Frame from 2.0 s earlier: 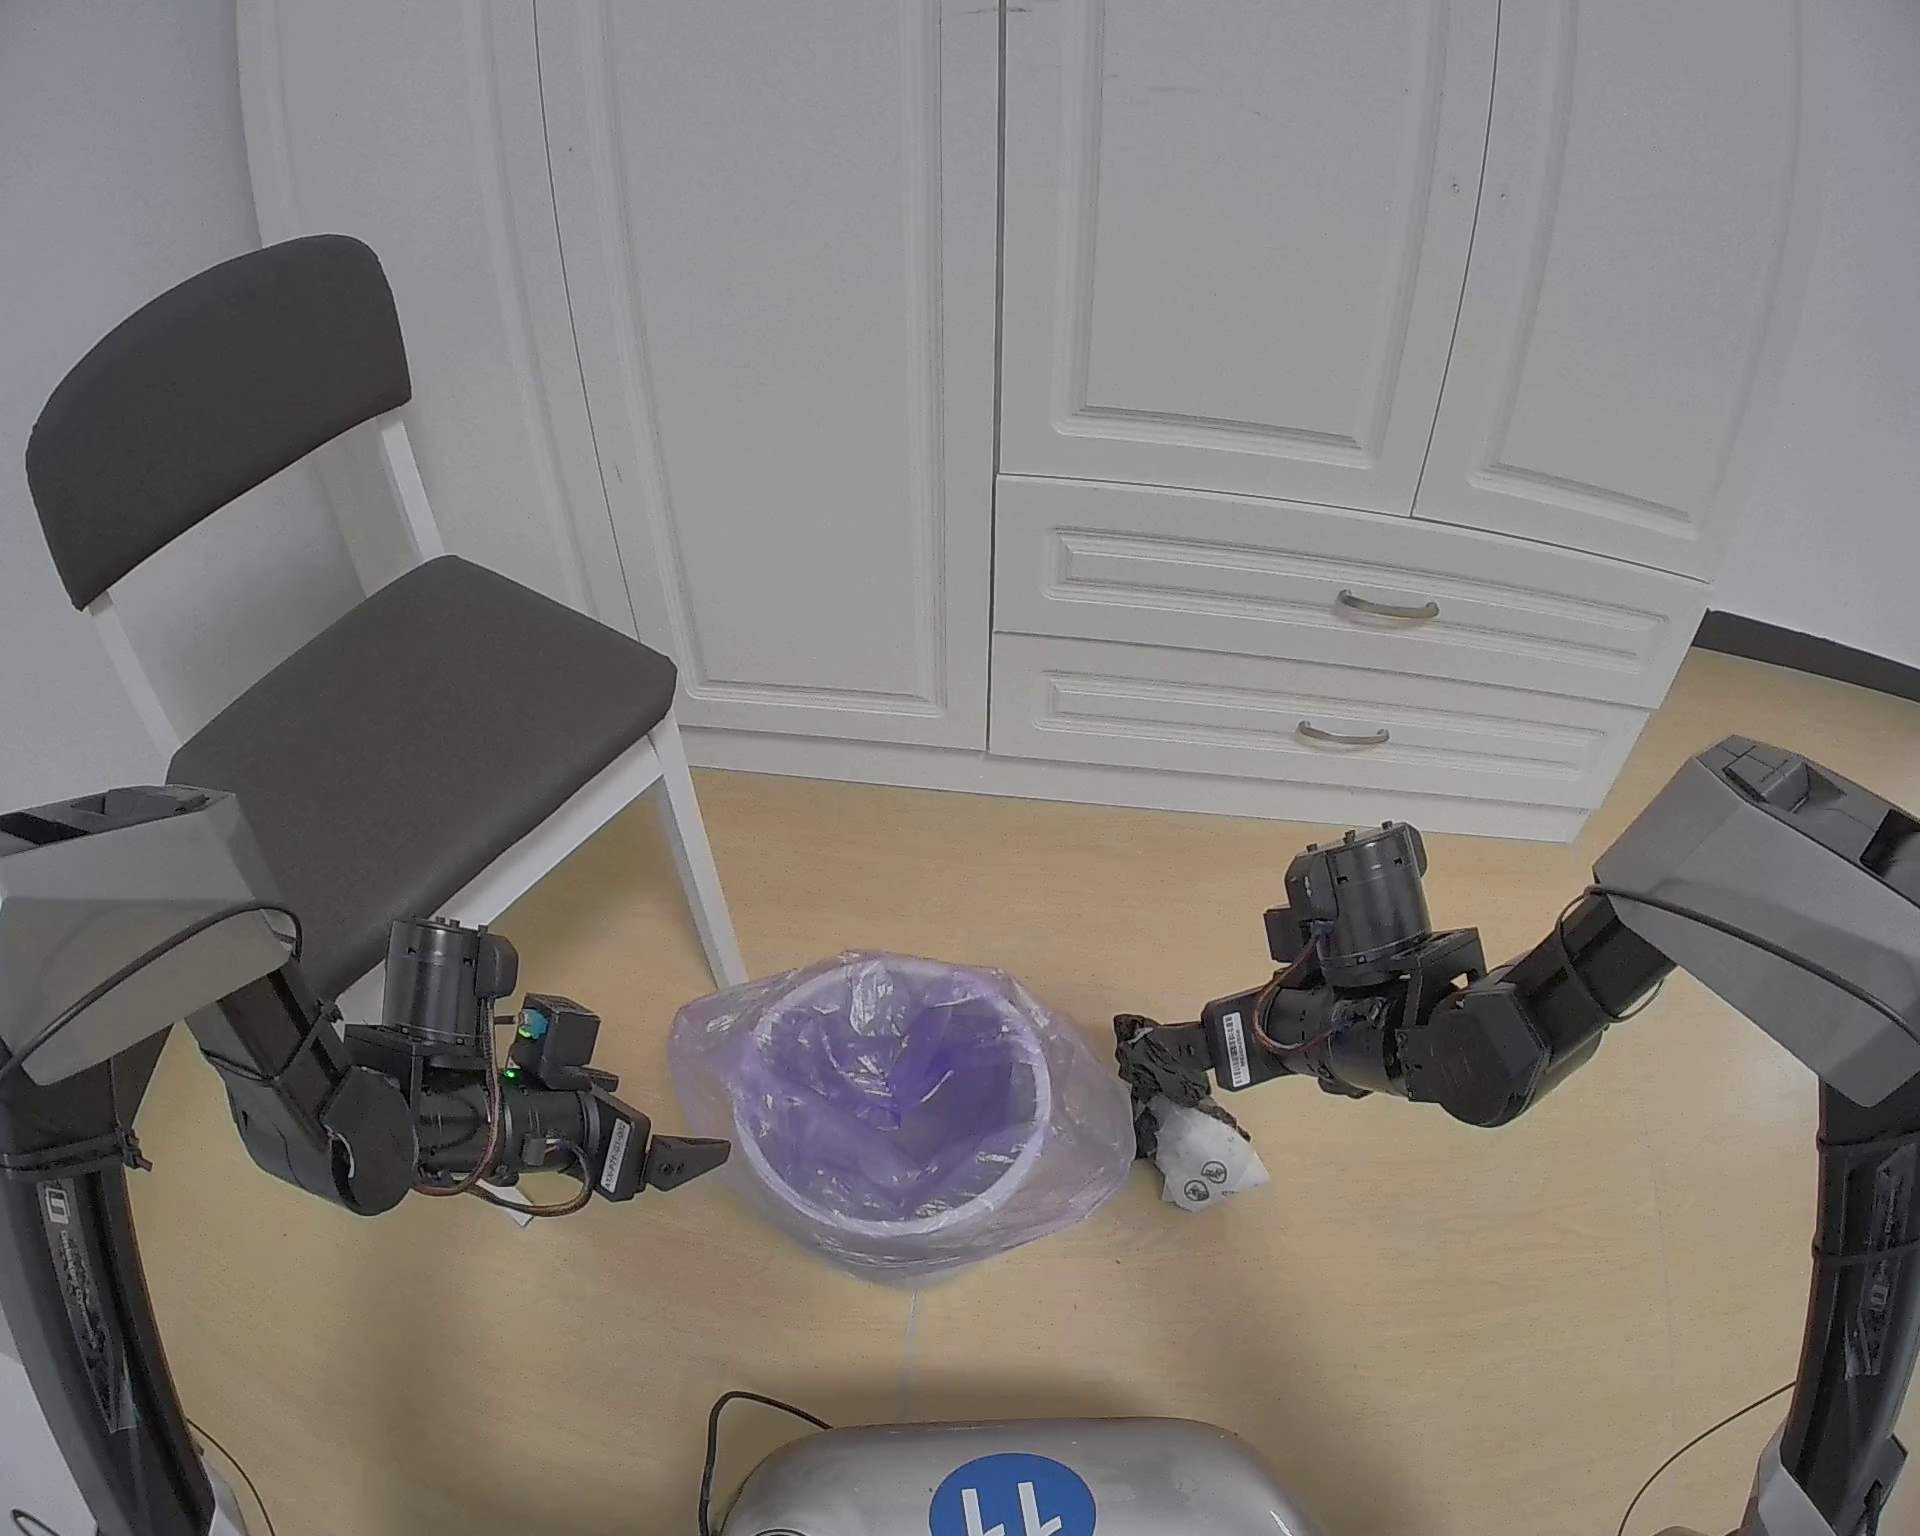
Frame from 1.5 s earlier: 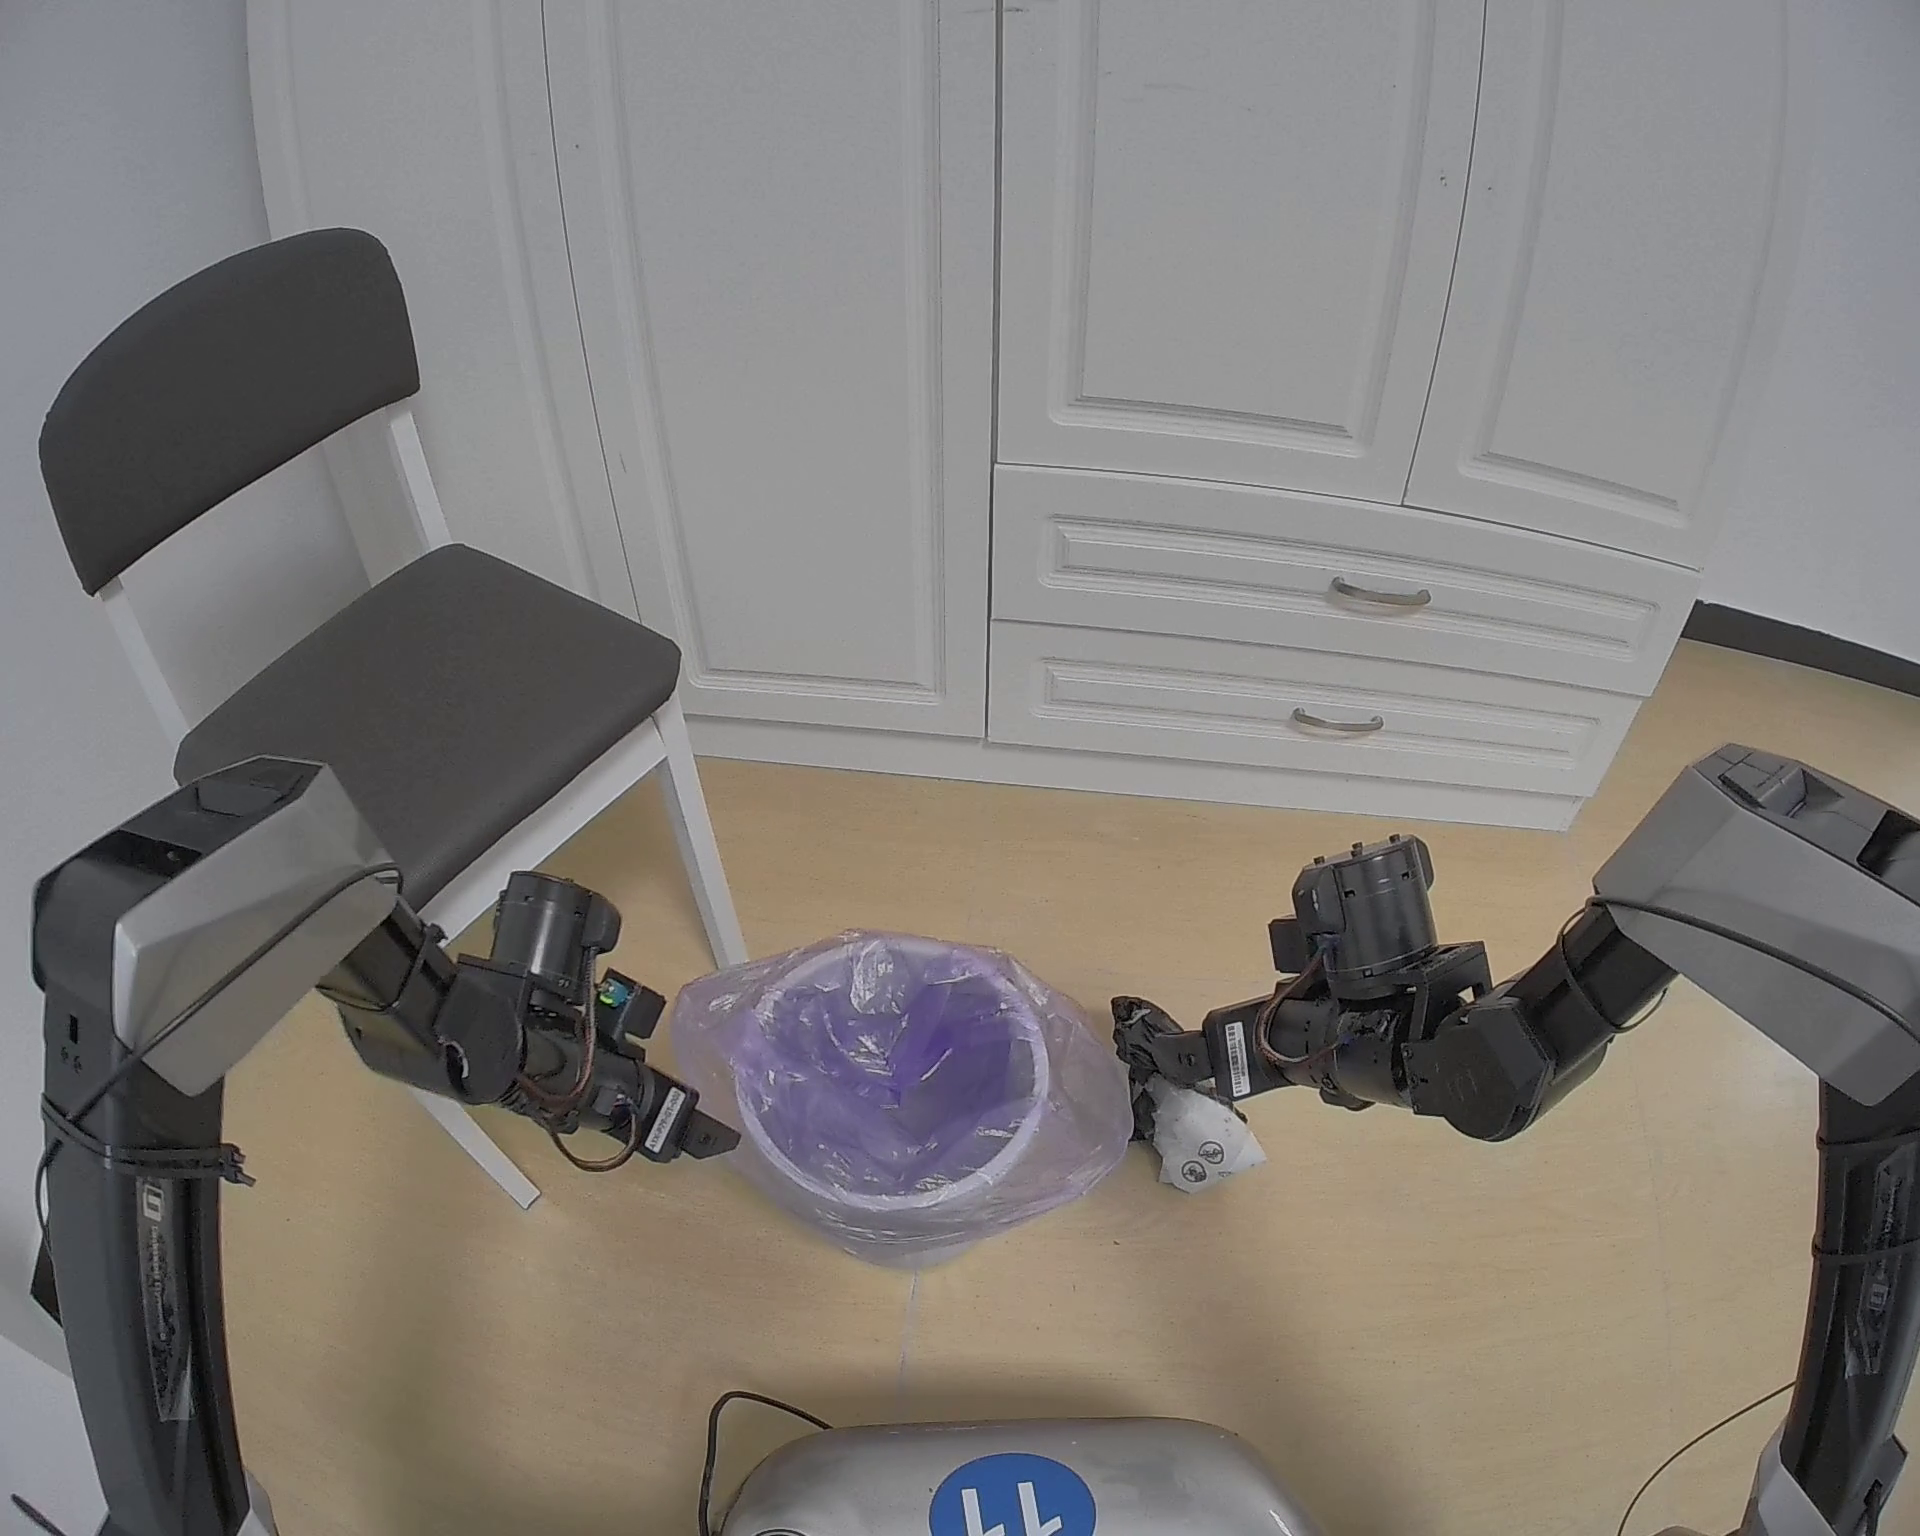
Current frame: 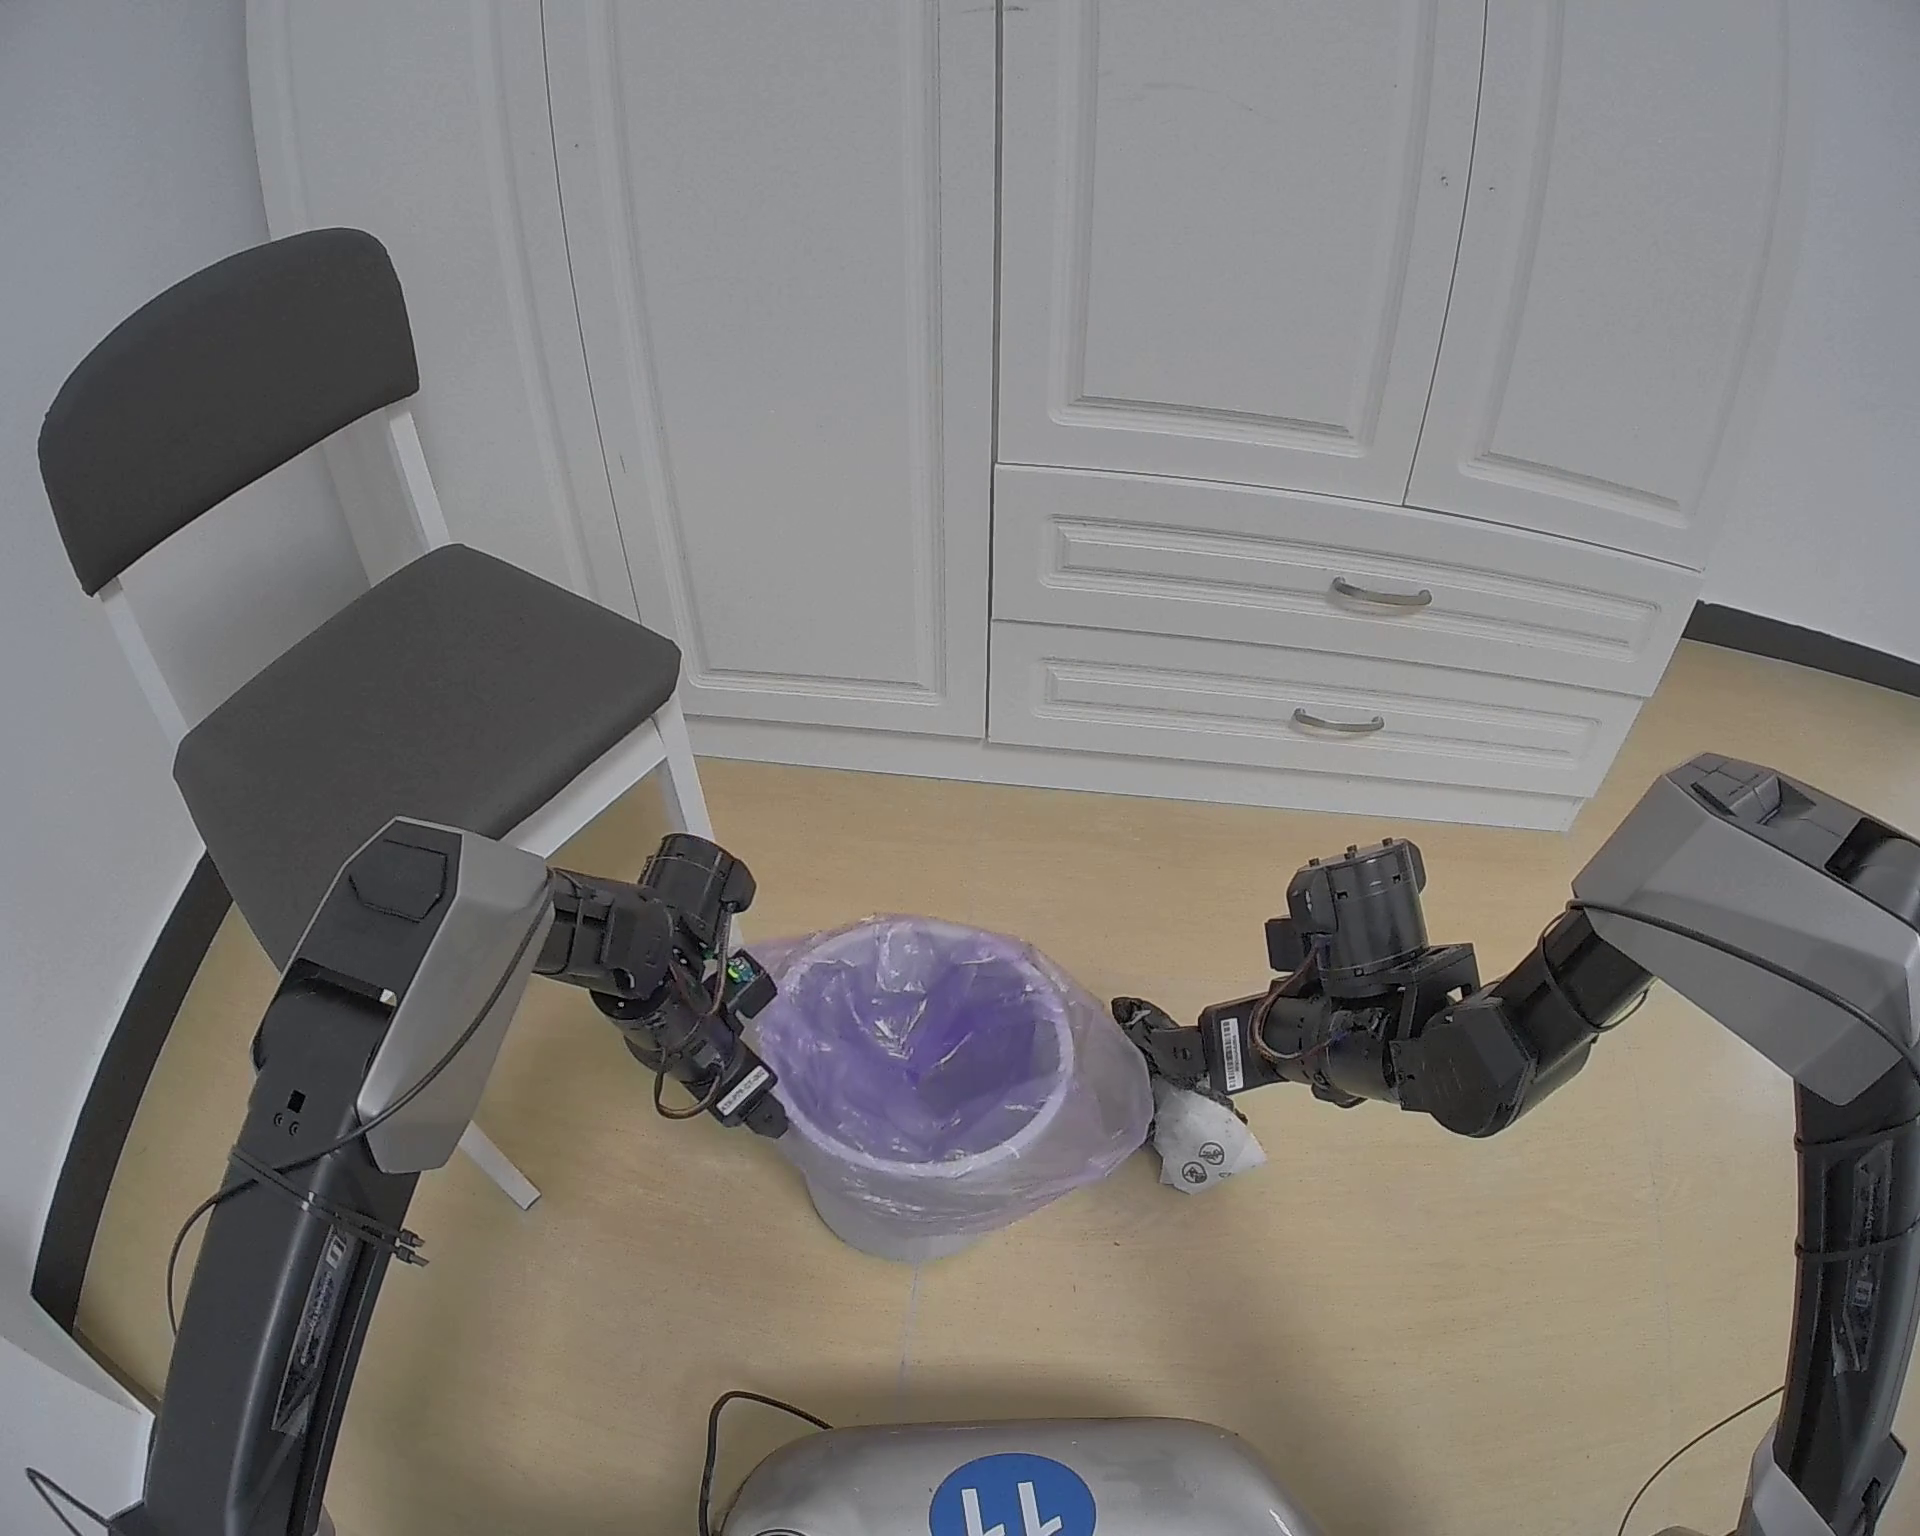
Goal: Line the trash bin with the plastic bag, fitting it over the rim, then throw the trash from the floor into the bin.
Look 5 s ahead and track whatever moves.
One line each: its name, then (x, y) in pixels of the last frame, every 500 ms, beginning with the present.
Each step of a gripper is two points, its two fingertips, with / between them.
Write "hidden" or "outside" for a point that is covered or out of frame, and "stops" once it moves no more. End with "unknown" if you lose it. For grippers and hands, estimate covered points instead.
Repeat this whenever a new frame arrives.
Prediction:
robot's left gripper: (696, 1045)/(777, 1125) (713, 1046)/(799, 1123) (669, 1023)/(756, 1094) (634, 1033)/(729, 1087) (637, 1016)/(742, 1045) (620, 1024)/(728, 1049) (574, 1039)/(685, 1067) (578, 931)/(701, 959) (629, 872)/(749, 892) (637, 1008)/(746, 1034) (625, 1009)/(735, 1017)
robot's right gripper: (1164, 1036)/(1288, 1004) (1159, 1023)/(1282, 992) (1156, 1046)/(1280, 1013) (1144, 1070)/(1264, 1040) (1102, 1053)/(1221, 1045) (1089, 1039)/(1204, 1045) (1101, 1039)/(1216, 1046) (1114, 1029)/(1226, 1039) (1119, 1023)/(1230, 1036) (1127, 1024)/(1236, 1038) (1119, 1059)/(1231, 1067)

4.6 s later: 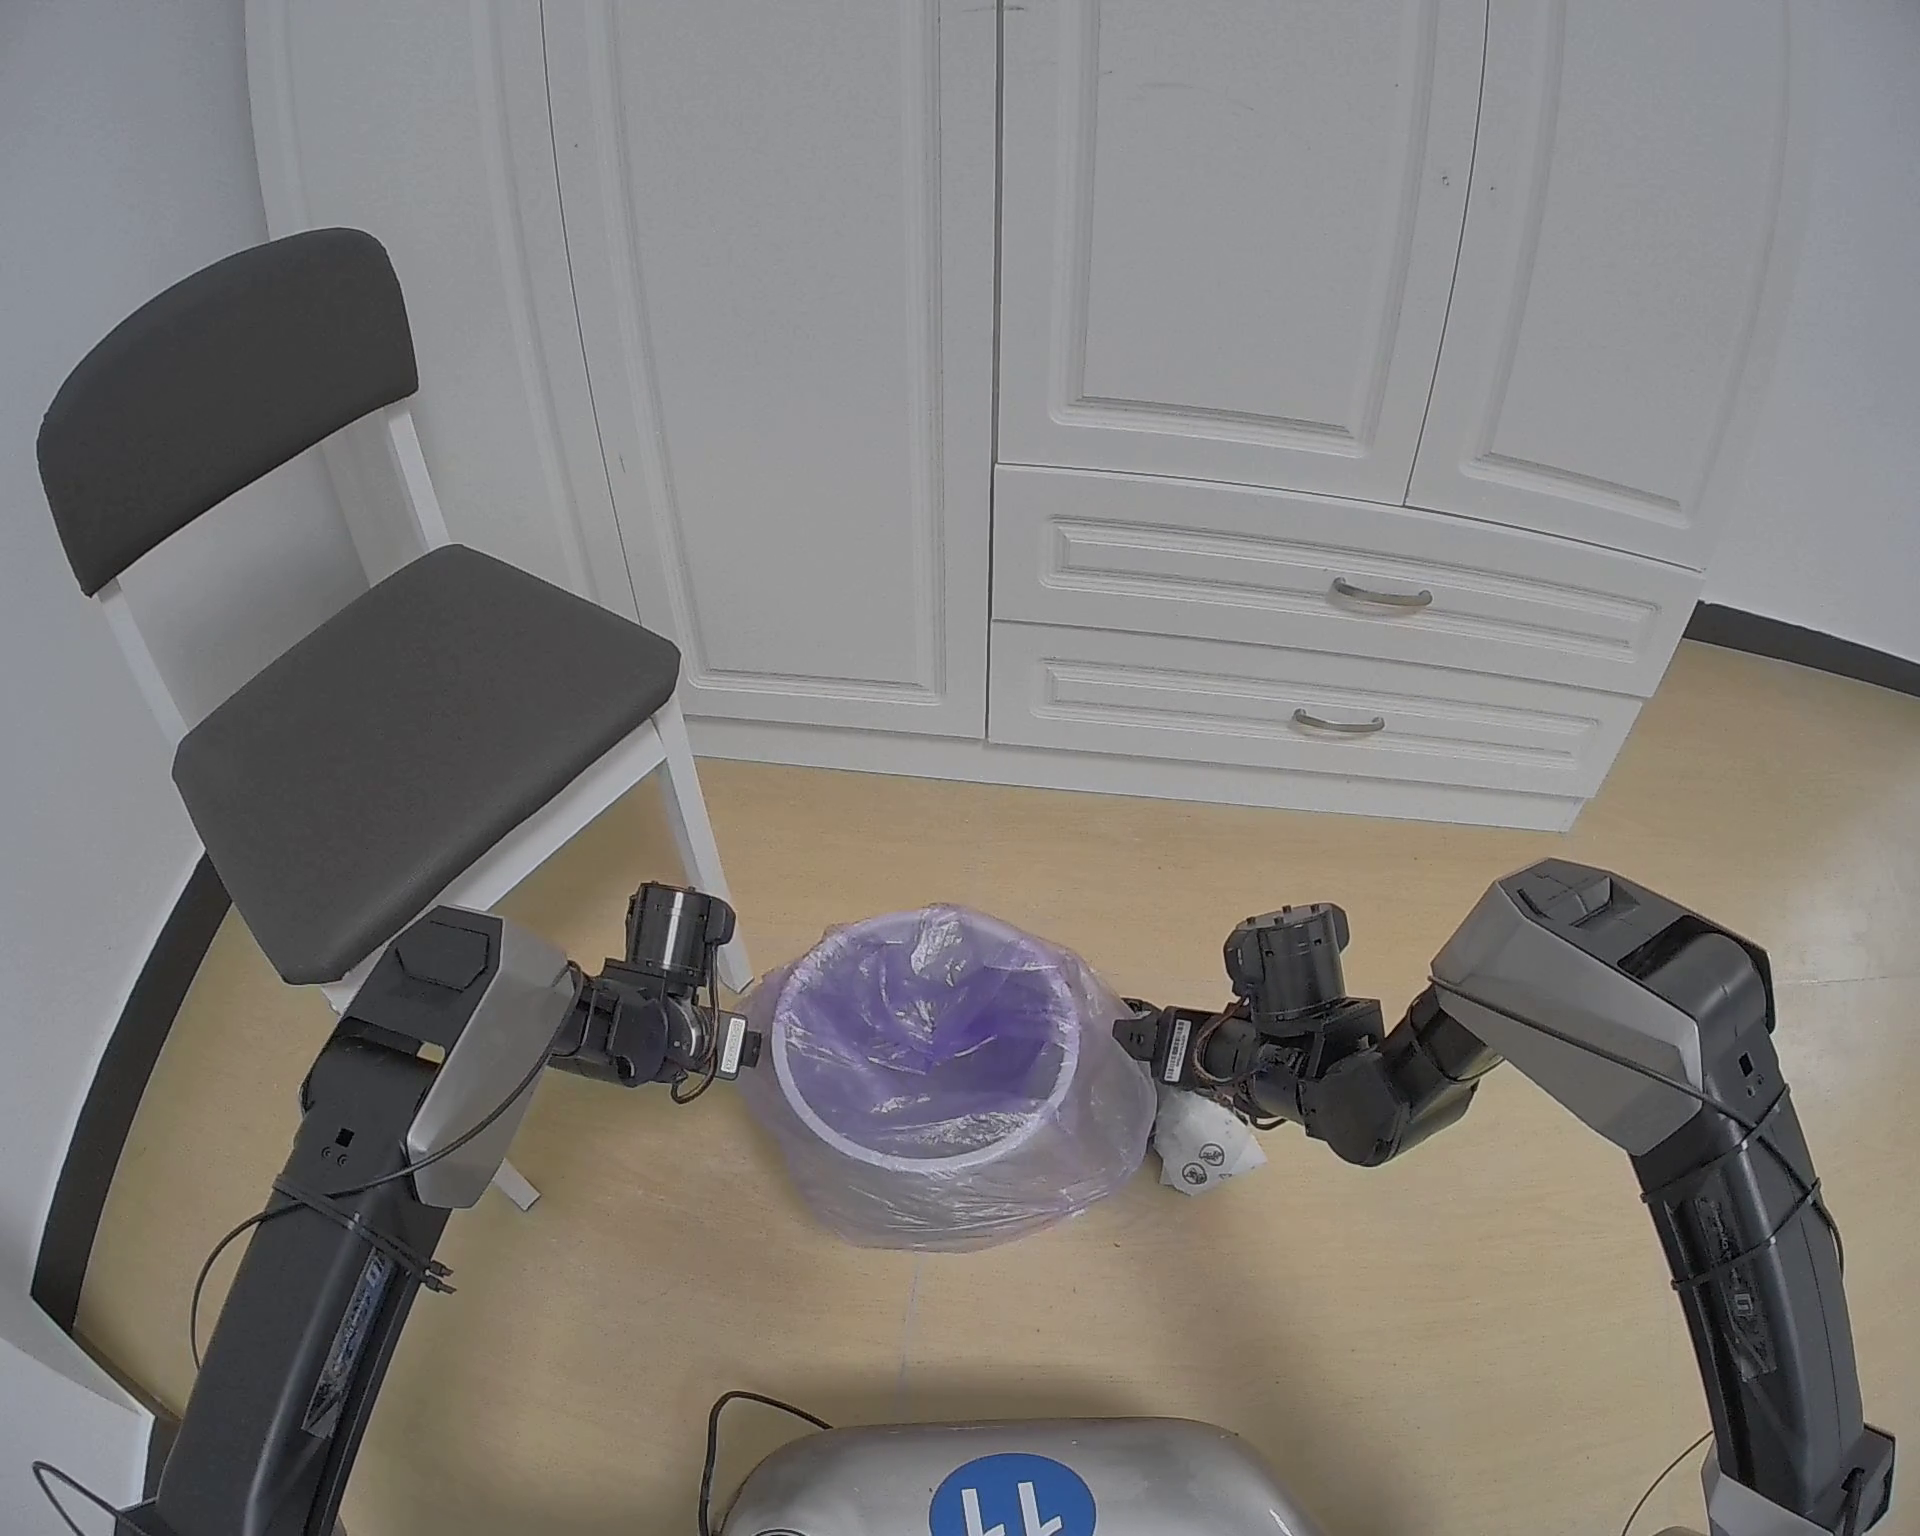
robot's left gripper: (633, 1014)/(741, 1039) (628, 1011)/(740, 1017) (633, 1043)/(754, 1048) (612, 1033)/(738, 1033) (599, 1049)/(726, 1050) (588, 1043)/(714, 1041) (593, 1047)/(717, 1046) (591, 1076)/(716, 1077) (483, 1097)/(612, 1106) (378, 1106)/(506, 1109) (404, 1123)/(536, 1130)
robot's right gripper: (1126, 1027)/(1235, 1040) (1119, 1078)/(1232, 1081) (1076, 1060)/(1190, 1041) (1056, 1073)/(1168, 1047) (1103, 1055)/(1214, 1021) (1077, 1080)/(1176, 1035) (1022, 1091)/(1113, 1047) (1077, 1066)/(1178, 1028) (1178, 1042)/(1285, 1014) (1159, 1009)/(1262, 996) (1146, 1046)/(1241, 1039)

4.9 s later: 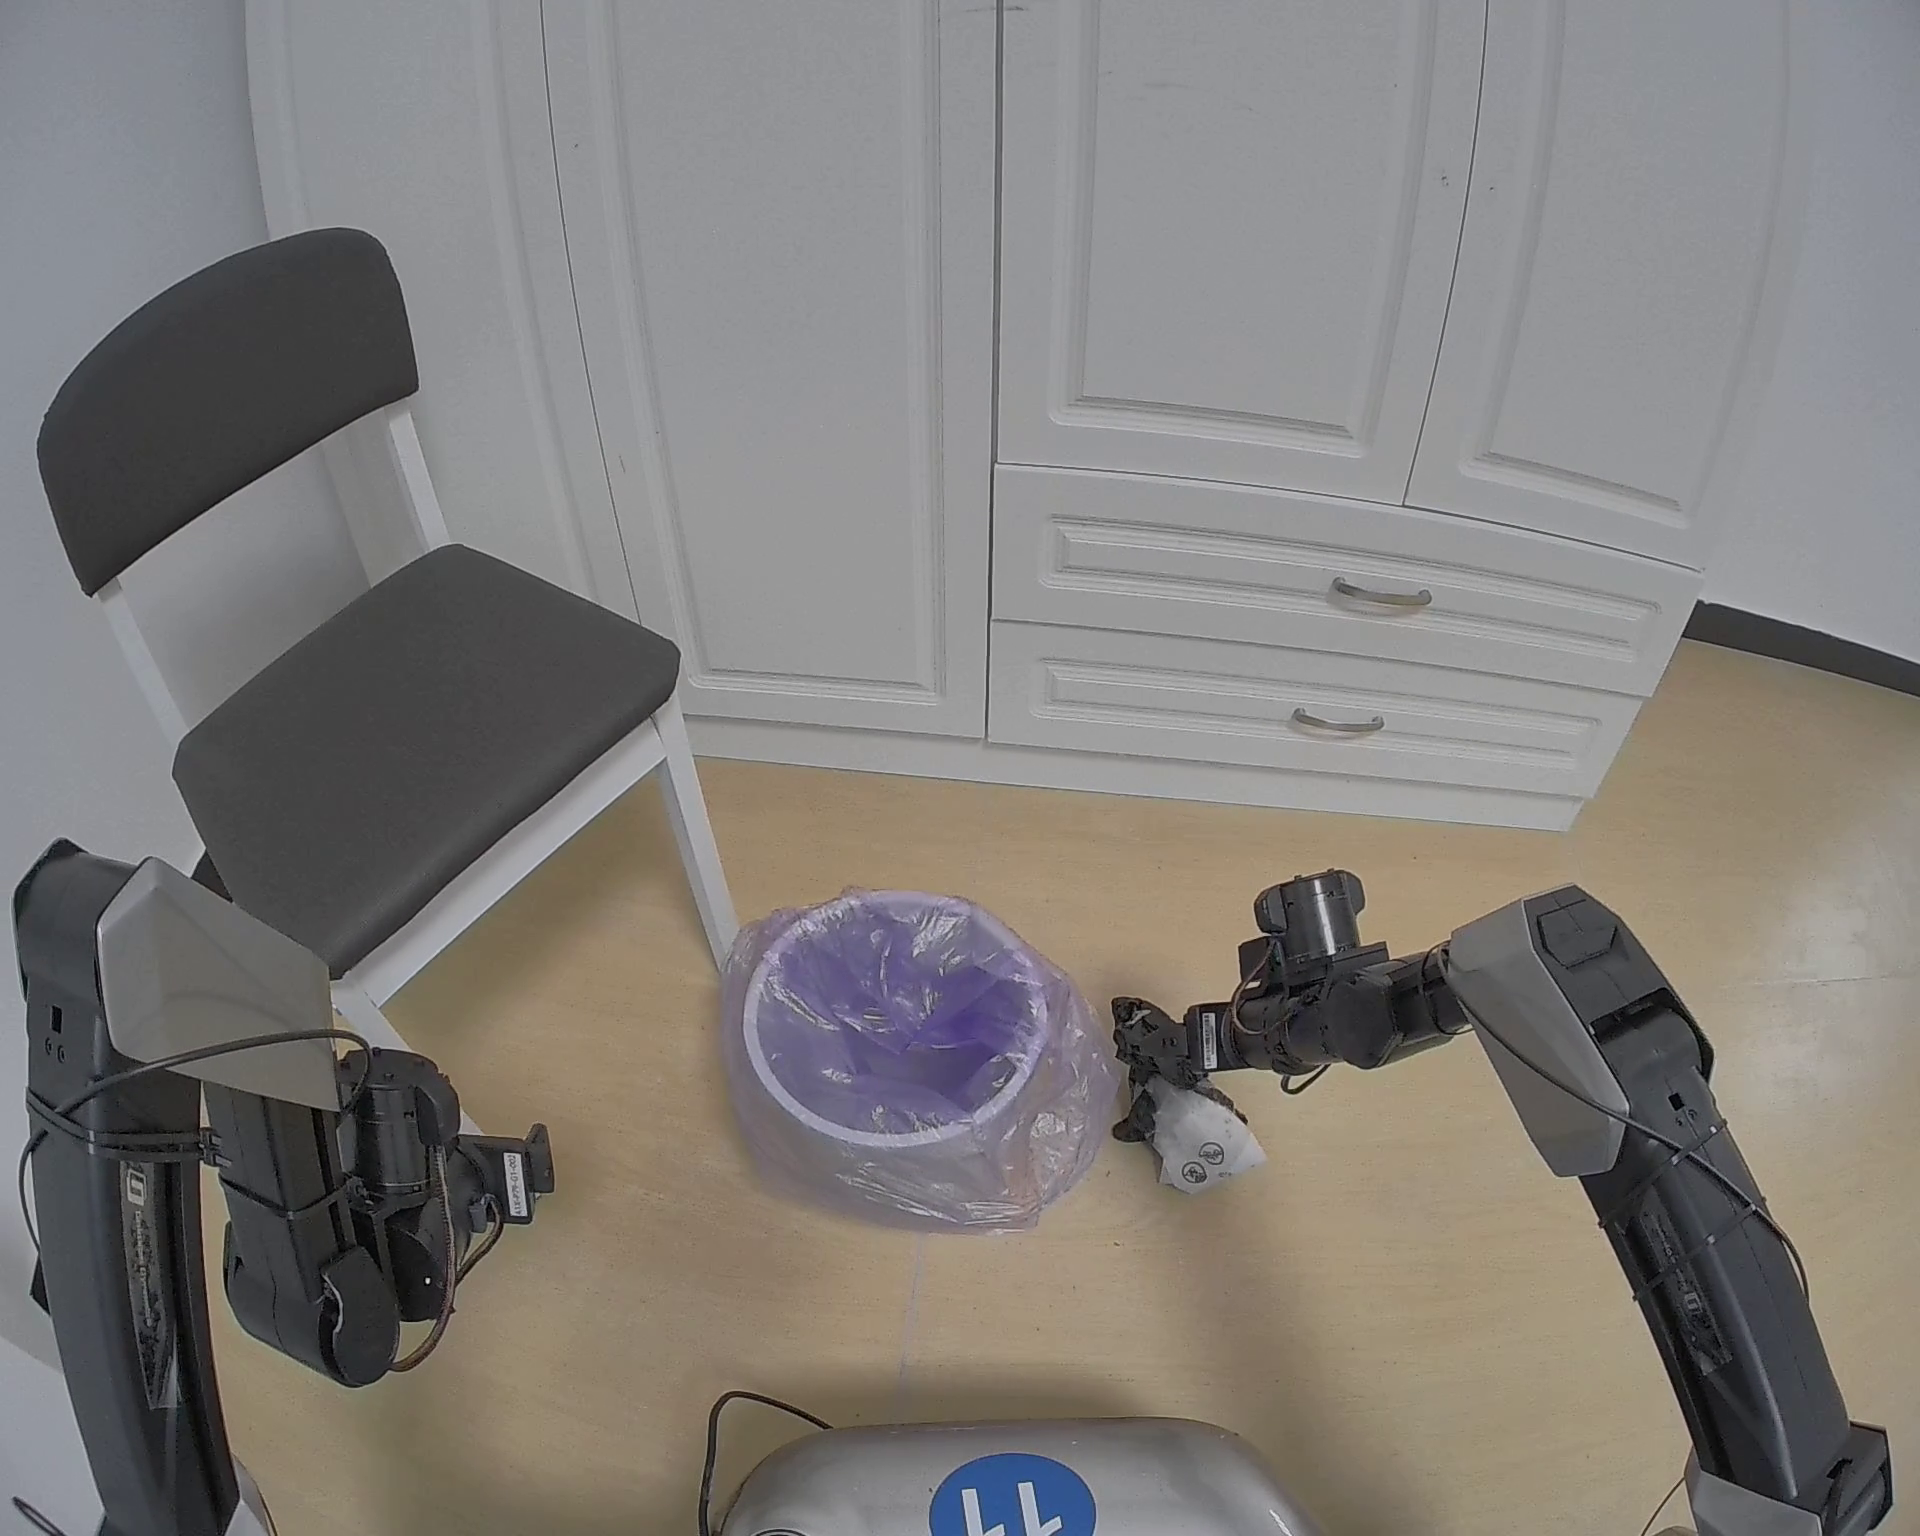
purple plastic bag: (912, 1059) (913, 1045) (915, 1032) (914, 1025) (913, 1019) (912, 1012) (912, 997) stops
white trash bin: (897, 1053) (897, 1039) (897, 1026) (897, 1019) (897, 1013) (897, 1006) (895, 991) stops
black and white crumpled trash: (1185, 1098) (1182, 1084) (1180, 1071) (1180, 1064) (1181, 1058) (1182, 1051) (1184, 1036) stops
robot's left gripper: (403, 1122)/(535, 1131) (428, 1119)/(562, 1128) (504, 1130)/(645, 1151) (523, 1168)/(666, 1200) (523, 1169)/(665, 1201) (478, 1195)/(617, 1221) (484, 1206)/(607, 1231) (469, 1172)/(604, 1184) (461, 1131)/(605, 1134) (439, 1088)/(594, 1088) (421, 1075)/(577, 1074)
robot's right gripper: (1148, 1046)/(1243, 1038) (1148, 1050)/(1246, 1045) (1151, 1036)/(1249, 1039) (1153, 1033)/(1250, 1036) (1154, 1030)/(1251, 1035) (1149, 1033)/(1246, 1037) (1161, 1049)/(1251, 1048) (1143, 1022)/(1234, 1022) (1169, 1056)/(1262, 1037) (1208, 1055)/(1214, 1054) (1252, 1011)/(1257, 1010)

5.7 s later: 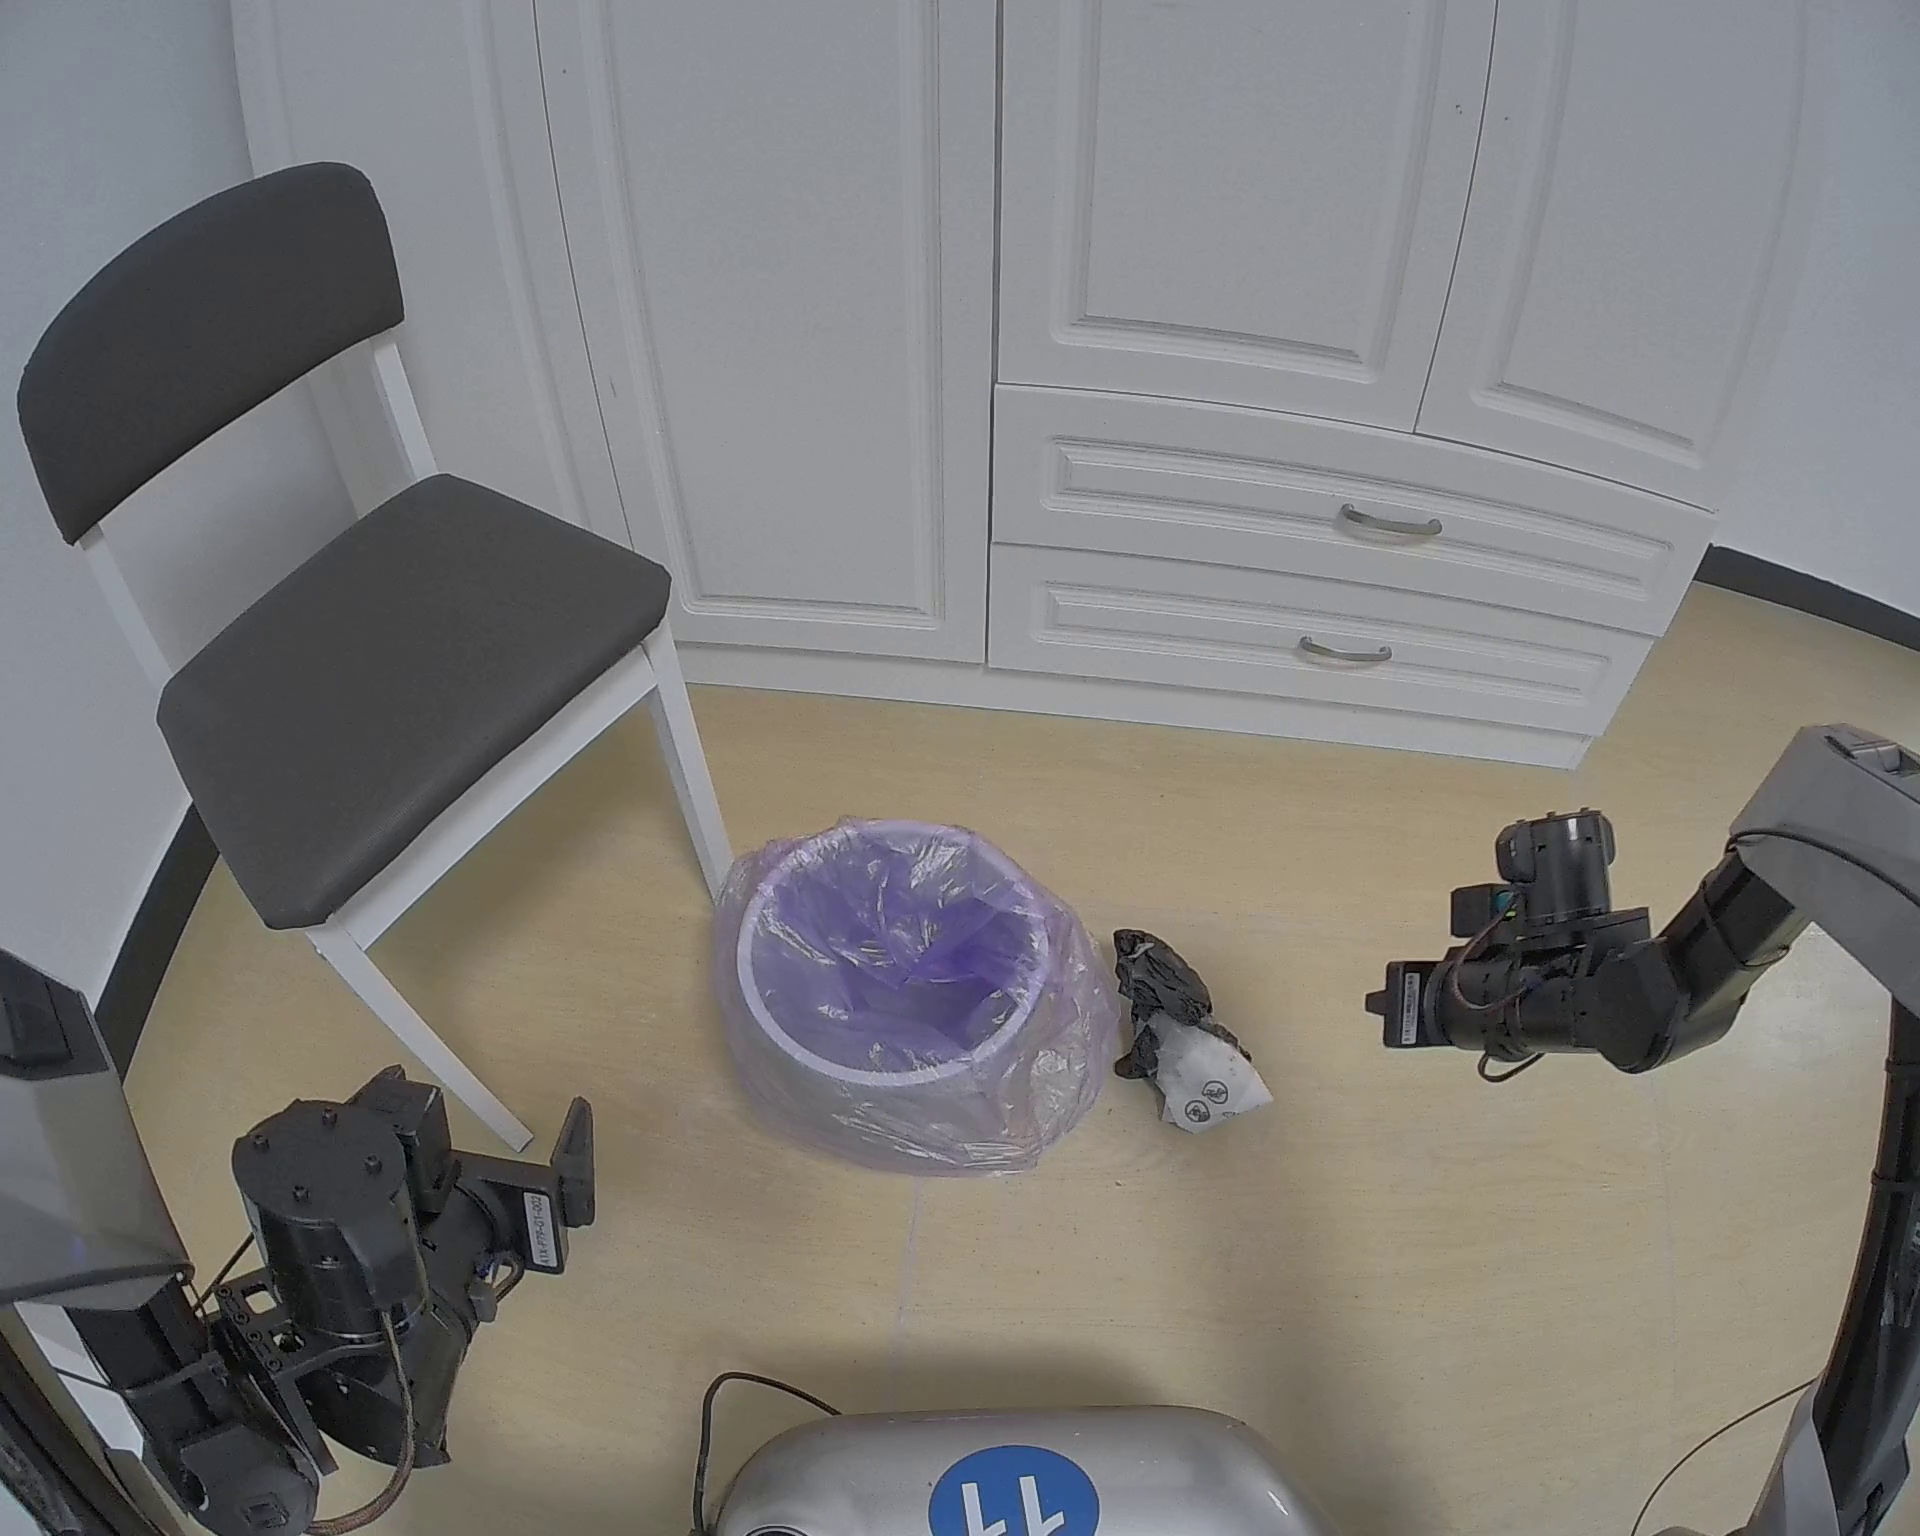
purple plastic bag: (912, 993) (911, 975) (910, 956) stops
white trash bin: (894, 987) (893, 969) (892, 950) stops
black and white crumpled trash: (1185, 1032) (1190, 1011) (1194, 990) stops
robot's left gripper: (399, 1080)/(573, 1108) (423, 1091)/(602, 1130) (407, 1073)/(587, 1098) (348, 1072)/(512, 1069) (429, 1037)/(593, 1038) (564, 1042)/(722, 1097) (508, 1042)/(668, 1094) (465, 1018)/(626, 1058) (459, 1016)/(622, 1053) (447, 1020)/(610, 1051) (438, 1027)/(602, 1053)
robot's right gripper: (1375, 1002)/(1380, 1002) (1414, 962)/(1419, 962) (1356, 977)/(1361, 977) (1253, 963)/(1258, 963) (1212, 1028)/(1217, 1028) (1181, 1025)/(1186, 1025) (1193, 1002)/(1203, 1000) (1168, 961)/(1260, 938) (1150, 1019)/(1230, 989) (1200, 983)/(1205, 981) (1196, 932)/(1231, 917)

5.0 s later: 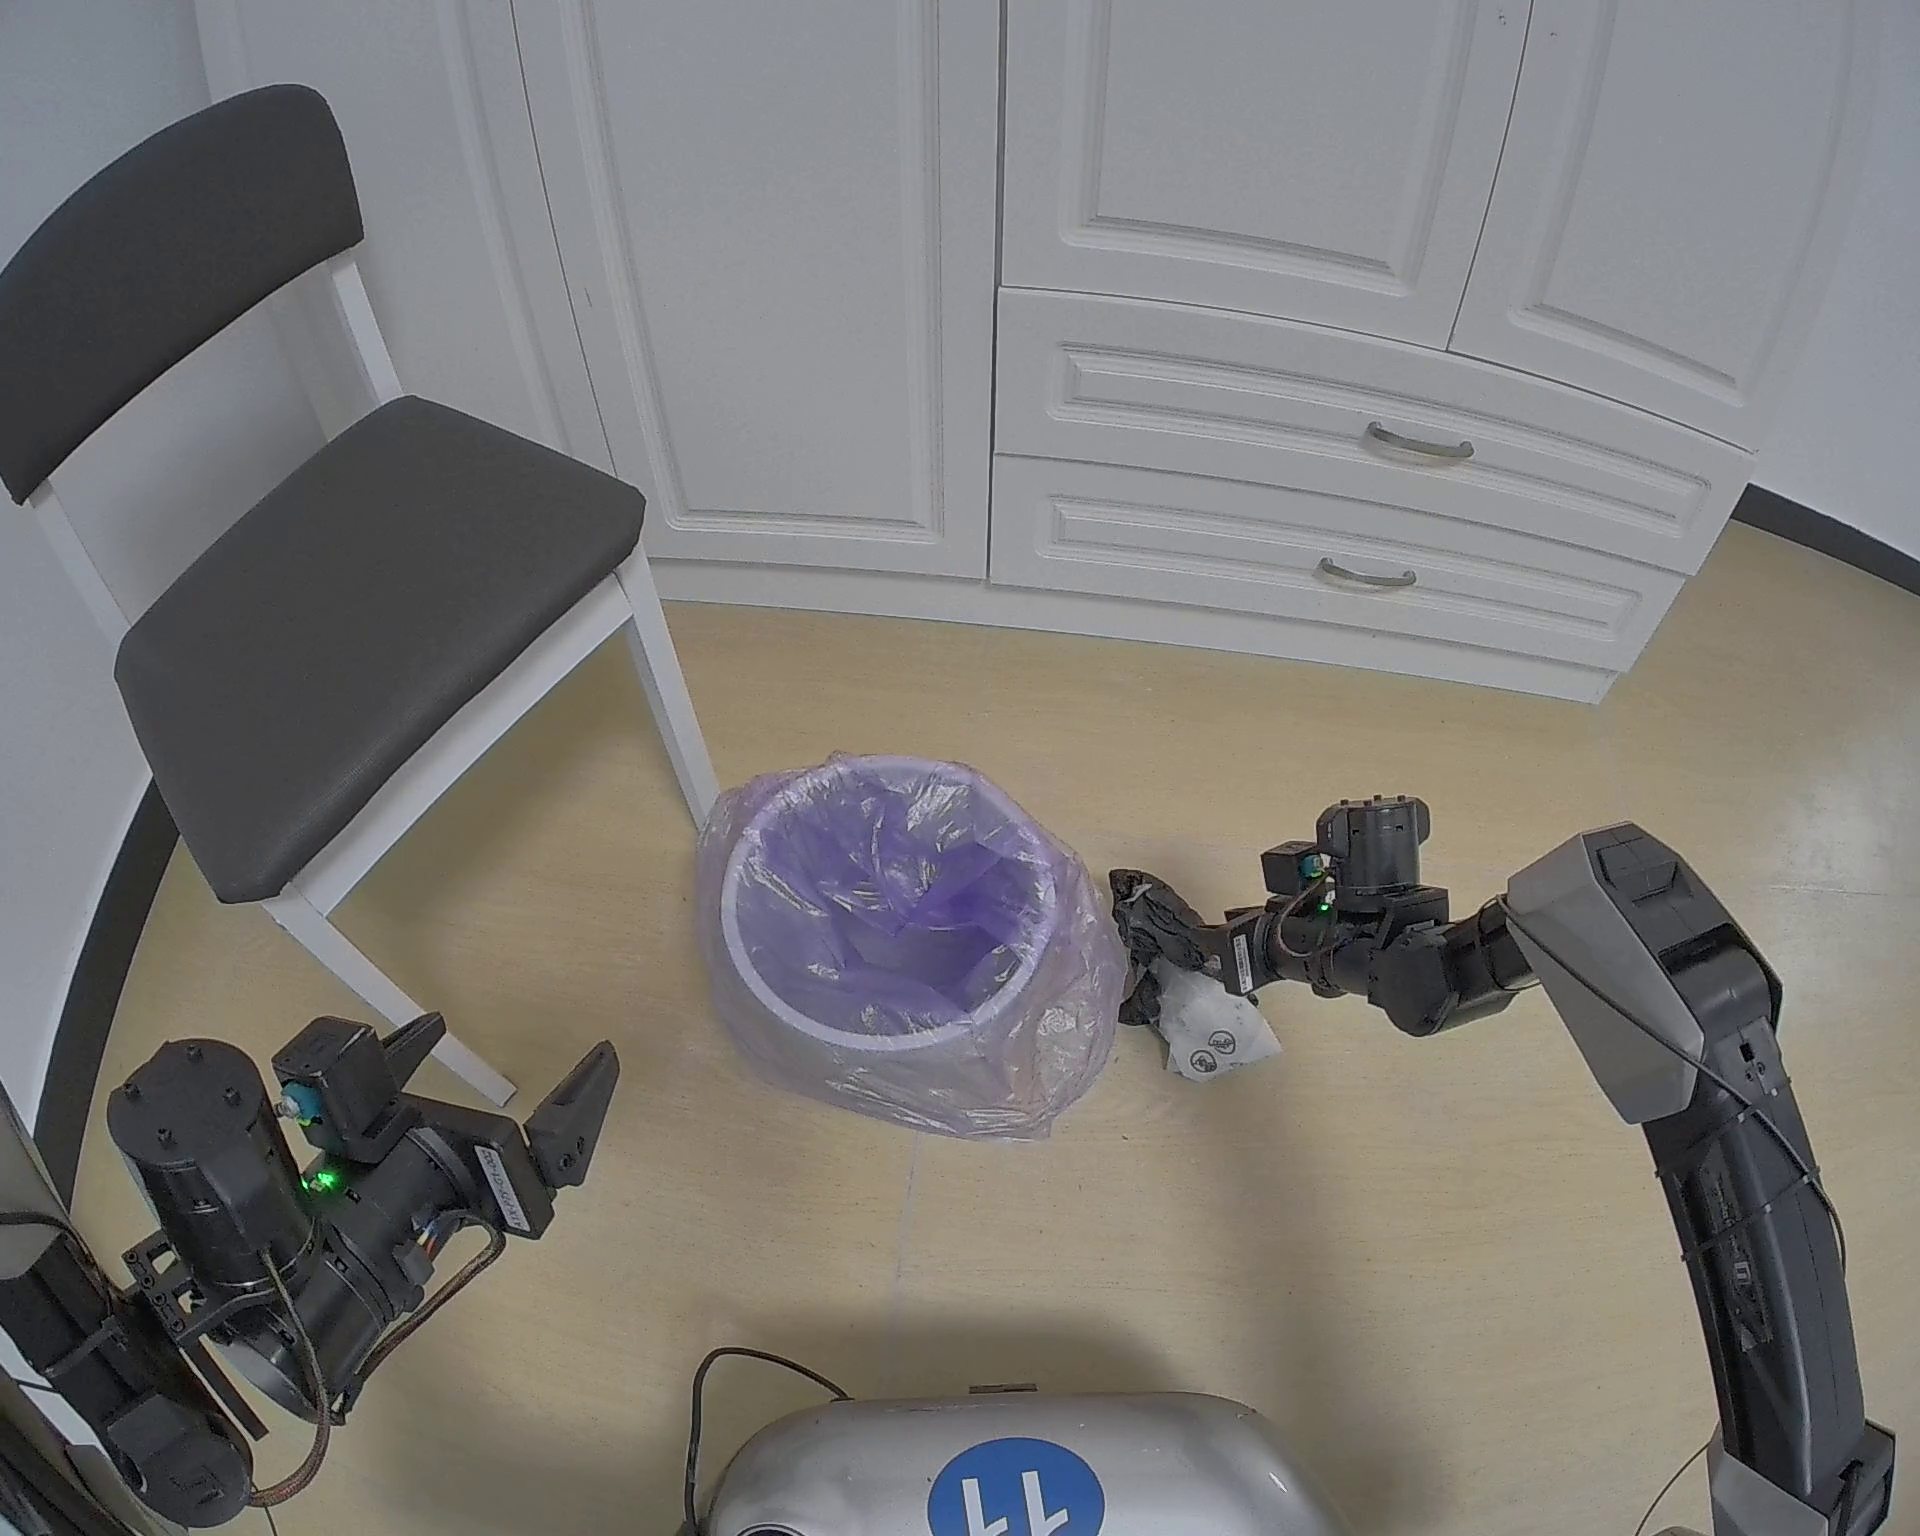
purple plastic bag: (909, 945) (909, 945) (909, 990) (909, 990) (909, 990) (909, 990) (909, 990) (909, 1031) (909, 1072) (909, 1113) (909, 1113)
white trash bin: (891, 939) (891, 939) (891, 981) (891, 981) (891, 981) (891, 981) (891, 981) (891, 1021) (891, 1061) (891, 1101) (891, 1101)
black and white crumpled trash: (1188, 978) (1188, 978) (1191, 1014) (1191, 1014) (1191, 1014) (1191, 1014) (1191, 1014) (1201, 1054) (1211, 1094) (1221, 1134) (1220, 1091)
robot's left gripper: (438, 1027)/(602, 1053) (434, 1080)/(604, 1071) (457, 1072)/(629, 1071) (454, 1068)/(625, 1066) (452, 1067)/(623, 1065) (455, 1070)/(627, 1069) (464, 1079)/(638, 1075) (454, 1054)/(619, 1046) (452, 1059)/(616, 1051) (455, 1062)/(620, 1055) (462, 1069)/(627, 1064)
robot's right gripper: (1196, 932)/(1231, 917) (1158, 973)/(1246, 934) (1142, 1015)/(1227, 979) (1157, 1004)/(1221, 977) (1198, 965)/(1202, 963) (1204, 922)/(1230, 911) (1152, 977)/(1240, 937) (1137, 999)/(1224, 965) (1136, 1044)/(1223, 1010) (1157, 1060)/(1206, 1041) (1191, 1014)/(1196, 1012)

